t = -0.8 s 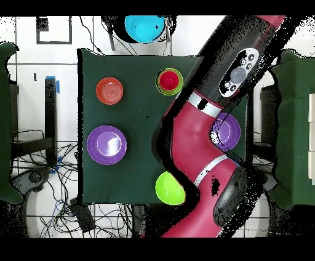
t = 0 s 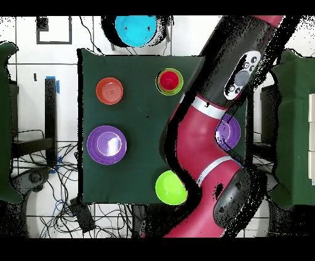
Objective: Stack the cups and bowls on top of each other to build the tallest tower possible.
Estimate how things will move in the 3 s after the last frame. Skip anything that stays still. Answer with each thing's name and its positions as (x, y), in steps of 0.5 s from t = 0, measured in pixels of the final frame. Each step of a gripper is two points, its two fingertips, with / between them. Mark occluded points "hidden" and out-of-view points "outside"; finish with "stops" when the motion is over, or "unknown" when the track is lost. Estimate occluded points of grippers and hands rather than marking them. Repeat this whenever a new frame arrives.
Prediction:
blue bowl: (136, 28) (141, 29) (147, 31) (151, 32) (156, 32) (164, 32) (170, 32)
gripper: (152, 11)/(152, 11) (156, 13)/(156, 13) (163, 16)/(163, 16) (167, 19)/(167, 19) (171, 20)/(171, 20) (179, 19)/(179, 19) (191, 21)/(191, 21)

